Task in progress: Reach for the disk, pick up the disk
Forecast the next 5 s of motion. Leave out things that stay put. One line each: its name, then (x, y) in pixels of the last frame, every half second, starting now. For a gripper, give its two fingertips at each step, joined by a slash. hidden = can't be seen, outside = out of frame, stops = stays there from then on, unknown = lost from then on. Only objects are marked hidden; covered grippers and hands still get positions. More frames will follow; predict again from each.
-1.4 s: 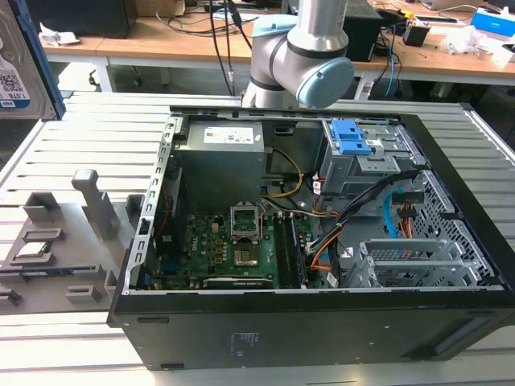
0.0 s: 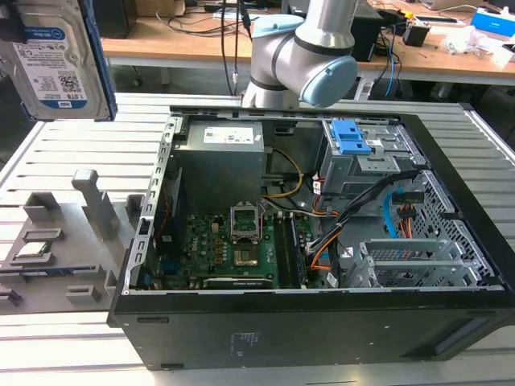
hard disk in blue caddy: (51, 55) (76, 55) (101, 55) (127, 56) (152, 56) (174, 57) (196, 57) (218, 58) (235, 58) (257, 59) (279, 59)
gripper: (25, 25)/(14, 34) (60, 26)/(51, 35) (87, 27)/(80, 35) (114, 27)/(108, 36) (138, 28)/(133, 37) (159, 29)/(156, 37) (182, 29)/(179, 38) (200, 30)/(199, 39) (221, 31)/(221, 39) (238, 31)/(239, 40) (260, 32)/(262, 41)

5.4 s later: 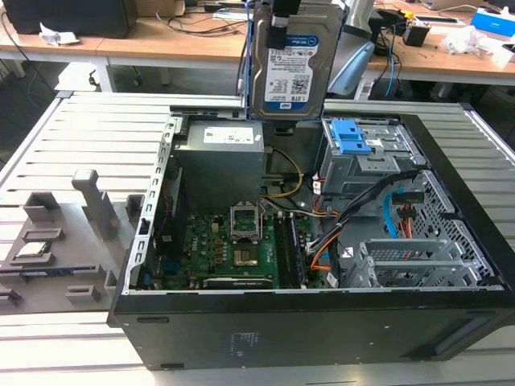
hard disk in blue caddy: (293, 60) (312, 60) (331, 61) (350, 61) (369, 62) (382, 63) (388, 66) (394, 68) (399, 71) (405, 74) (409, 78)
gripper: (272, 32)/(275, 41) (295, 33)/(299, 42) (313, 34)/(318, 42) (334, 35)/(340, 43) (353, 35)/(360, 44) (374, 36)/(382, 45) (380, 36)/(388, 45) (382, 38)/(390, 47) (386, 43)/(395, 52) (390, 48)/(398, 57) (393, 52)/(402, 62)

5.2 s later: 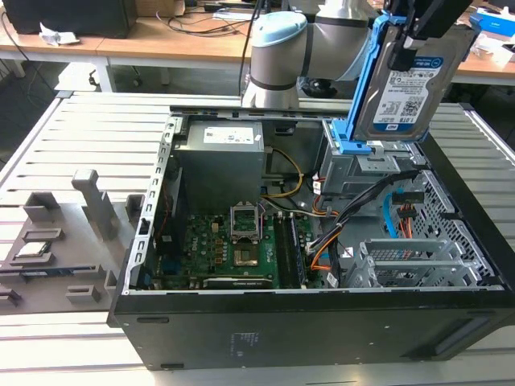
hard disk in blue caddy: (410, 80) (414, 85) (418, 89) (420, 93) (424, 97) (428, 102) (433, 106) (437, 111) (442, 120) (448, 129) (453, 139)
gripper: (394, 53)/(403, 63) (397, 58)/(407, 68) (400, 62)/(411, 73) (403, 65)/(414, 76) (406, 69)/(417, 81) (410, 74)/(421, 86) (415, 81)/(427, 93) (419, 82)/(432, 95) (423, 88)/(437, 102) (430, 97)/(444, 112) (437, 106)/(453, 122)

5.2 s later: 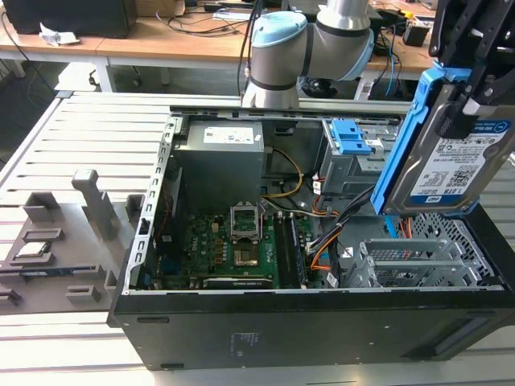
hard disk in blue caddy: (455, 142) (459, 147) (464, 155) (469, 163) (474, 170) (481, 181) (485, 190) (484, 194) (475, 182) (471, 183) (476, 184)
gripper: (441, 111)/(457, 128) (446, 116)/(463, 135) (452, 124)/(469, 143) (457, 131)/(476, 152) (463, 139)/(483, 160) (470, 147)/(491, 170) (478, 157)/(500, 182) (476, 162)/(497, 187) (464, 146)/(481, 171) (461, 151)/(476, 176) (468, 159)/(485, 183)

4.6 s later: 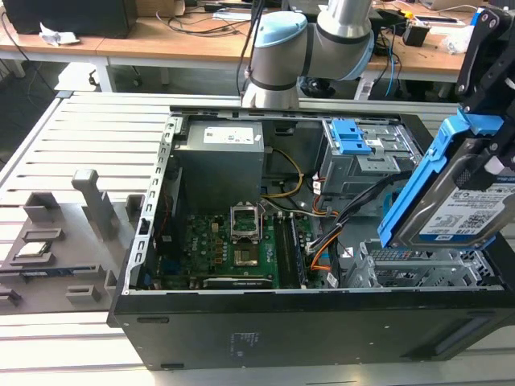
hard disk in blue caddy: (470, 183) (477, 184) (482, 185) (483, 186) (481, 188) (479, 191) (476, 195) (473, 199) (469, 202) (463, 201) (456, 199)
gripper: (462, 153)/(478, 178) (470, 157)/(487, 181) (475, 155)/(492, 178) (475, 156)/(492, 179) (473, 159)/(490, 182) (470, 163)/(486, 186) (467, 167)/(483, 190) (465, 170)/(480, 193) (460, 176)/(475, 199) (456, 176)/(471, 198) (449, 175)/(463, 197)

